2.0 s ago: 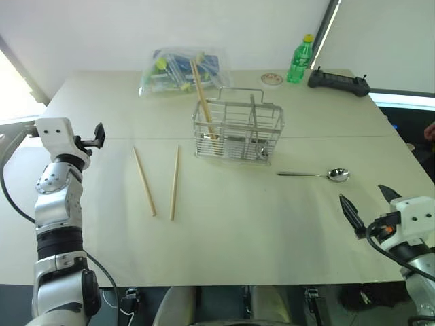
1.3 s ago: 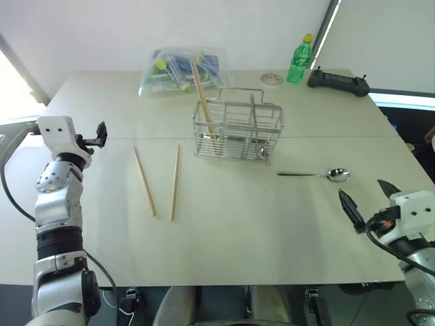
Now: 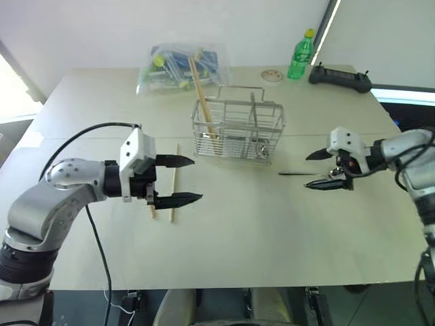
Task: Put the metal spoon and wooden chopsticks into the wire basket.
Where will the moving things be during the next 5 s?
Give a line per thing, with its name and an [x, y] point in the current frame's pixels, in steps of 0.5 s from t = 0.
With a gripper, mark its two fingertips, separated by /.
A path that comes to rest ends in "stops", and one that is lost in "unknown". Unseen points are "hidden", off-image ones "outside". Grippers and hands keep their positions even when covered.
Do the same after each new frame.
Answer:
metal spoon: [315, 175] [312, 173] [311, 172] [310, 179] [293, 161] [258, 62] [249, 88] [252, 125] [254, 125] [260, 126] [259, 126]
left gripper: [203, 196]/[195, 162] [205, 204]/[197, 168] [206, 201]/[198, 164] [206, 193]/[199, 156] [207, 176]/[198, 141] [209, 166]/[198, 131] [205, 158]/[190, 123] [200, 147]/[186, 114] [169, 127]/[147, 107] [135, 139]/[109, 136] [152, 145]/[126, 143]
right gripper: [304, 185]/[305, 159] [307, 184]/[311, 161] [307, 176]/[309, 168] [308, 180]/[309, 177] [286, 159]/[286, 156] [255, 74]/[257, 70] [245, 92]/[248, 89] [245, 92]/[270, 82] [284, 131]/[301, 95] [275, 173]/[292, 141] [268, 166]/[287, 138]

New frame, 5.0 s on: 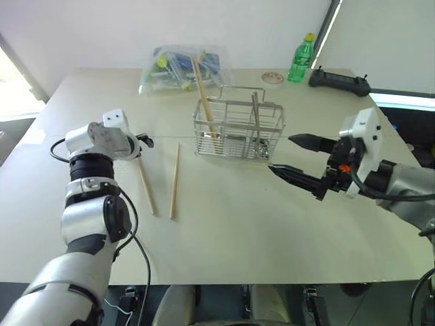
wooden chopstick: [145, 180] [145, 180] [146, 179] [120, 57] [192, 35] [206, 63] [210, 80] [215, 93] stops
left gripper: [152, 145]/[126, 143] [141, 150]/[129, 149] [135, 152]/[132, 152] [96, 7]/[92, 7] [190, 0]/[186, 0] outside outside outside [177, 131]/[151, 127] [184, 141]/[160, 137] [187, 148]/[173, 146]
right gripper: [268, 166]/[287, 138] [271, 168]/[292, 143] [273, 173]/[294, 147] [274, 171]/[296, 147] [275, 174]/[298, 151] [275, 174]/[300, 152] [274, 171]/[299, 149] [273, 168]/[298, 147] [271, 179]/[294, 156] [269, 182]/[291, 160] [272, 180]/[296, 160]

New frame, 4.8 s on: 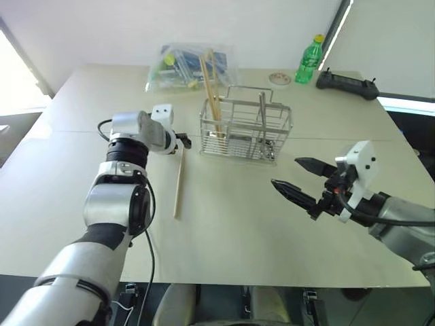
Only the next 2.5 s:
wooden chopstick: [179, 180] [179, 180] [158, 118] [165, 62] [204, 48] [218, 68]
left gripper: [190, 147]/[169, 144] [184, 149]/[179, 148] [154, 77]/[150, 77] [157, 21]/[153, 21] [204, 0]/[198, 0] [228, 0]/[215, 0]
right gripper: [271, 180]/[294, 160] [273, 179]/[298, 160] [275, 181]/[299, 160] [277, 183]/[300, 162] [279, 185]/[304, 166] [283, 184]/[309, 166]

